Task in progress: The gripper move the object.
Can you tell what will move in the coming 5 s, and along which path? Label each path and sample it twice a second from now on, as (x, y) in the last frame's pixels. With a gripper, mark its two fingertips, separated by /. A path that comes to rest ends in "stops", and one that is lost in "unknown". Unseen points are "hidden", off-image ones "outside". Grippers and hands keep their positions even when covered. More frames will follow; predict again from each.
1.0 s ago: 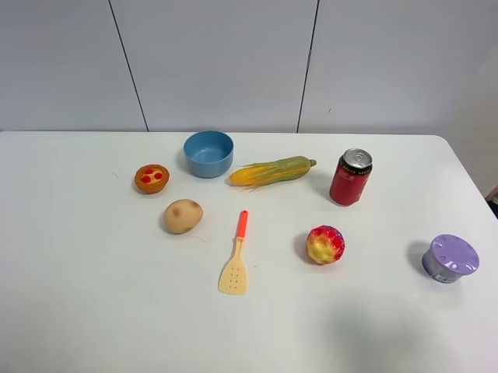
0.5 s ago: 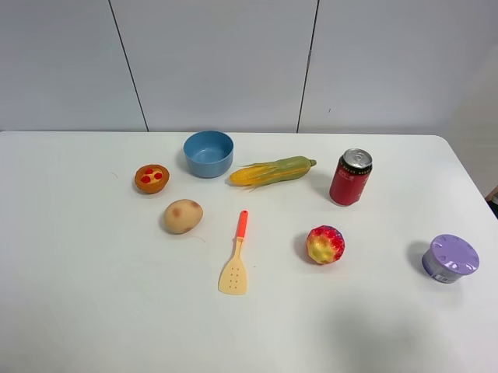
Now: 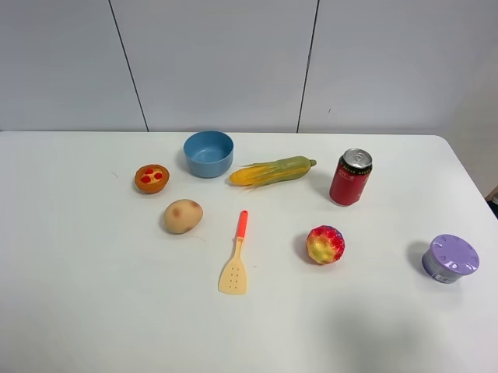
black robot gripper: outside outside outside (71, 197)/(40, 180) (128, 201)/(95, 184) (160, 208)/(129, 190) (176, 214)/(147, 195) (189, 218)/(159, 198) (197, 220)/(164, 199) (205, 222)/(169, 201) (198, 225)/(171, 207)

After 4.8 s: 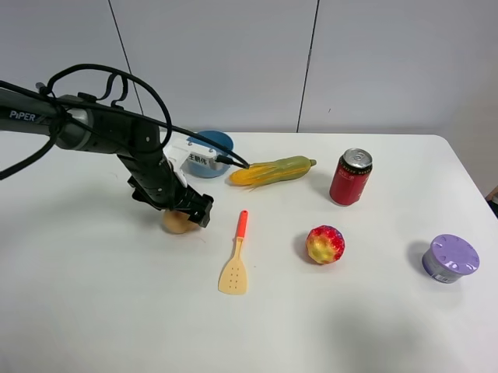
tan potato: (182, 216) (181, 218) (181, 208) (196, 164) (206, 126) (208, 134) (217, 150) stops
black robot gripper: (205, 227)/(169, 206) (190, 223)/(173, 209) (186, 211)/(174, 199) (201, 166)/(188, 155) (211, 128)/(199, 118) (212, 128)/(195, 116) (217, 122)/(189, 107) (195, 86)/(166, 70) (118, 19)/(93, 5) outside outside

